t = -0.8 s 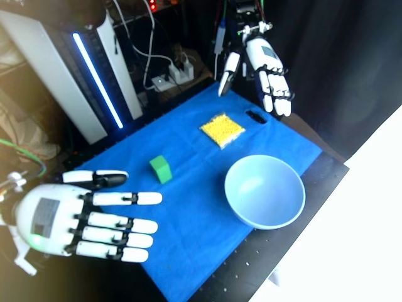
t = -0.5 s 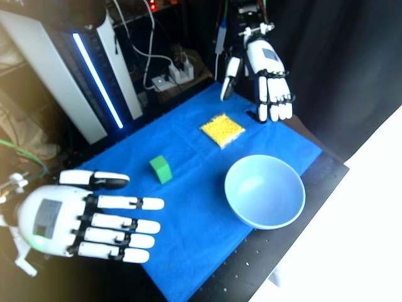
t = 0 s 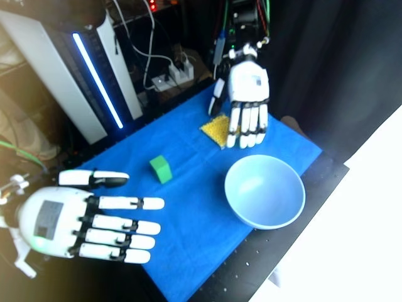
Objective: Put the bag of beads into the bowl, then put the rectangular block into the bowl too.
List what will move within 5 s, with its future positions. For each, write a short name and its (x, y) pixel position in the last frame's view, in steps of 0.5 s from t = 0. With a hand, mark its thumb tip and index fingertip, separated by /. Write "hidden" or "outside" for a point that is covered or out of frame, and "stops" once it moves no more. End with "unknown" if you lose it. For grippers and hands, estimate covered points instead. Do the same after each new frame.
bag of yellow beads: (222, 130) (227, 133) (249, 111) (264, 155) (259, 201) stops
green rectangular block: (161, 169) (161, 169) (161, 169) (161, 169) (161, 169) (161, 169) (161, 169) (162, 170) (171, 165) (192, 152) hidden
left robot hand: (128, 179)/(164, 203) (128, 179)/(164, 204) (129, 180)/(165, 206) (136, 182)/(171, 205) (139, 176)/(175, 199) (142, 157)/(182, 168) (151, 161)/(189, 164) (153, 163)/(185, 167) (163, 159)/(189, 162) (182, 146)/(203, 143) (244, 159)/(272, 157)
right robot hand: (211, 116)/(230, 147) (221, 125)/(231, 150) (239, 104)/(247, 122) (260, 148)/(283, 166) (237, 145)/(315, 179) (223, 108)/(265, 120) (226, 105)/(271, 115) (227, 105)/(270, 115) (226, 106)/(269, 117) (225, 107)/(268, 120) (222, 109)/(266, 121)

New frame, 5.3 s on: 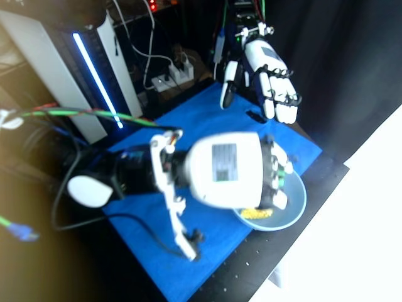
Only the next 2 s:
green rectangular block: (273, 176) hidden hidden (242, 196) (242, 196)
left robot hand: (263, 167)/(290, 169) (267, 165)/(327, 148) (237, 150)/(301, 139) (166, 146)/(200, 150) (114, 138)/(109, 149)
right robot hand: (223, 108)/(269, 118) (223, 108)/(273, 114) (219, 99)/(270, 104) (212, 79)/(276, 84) (208, 46)/(284, 57)

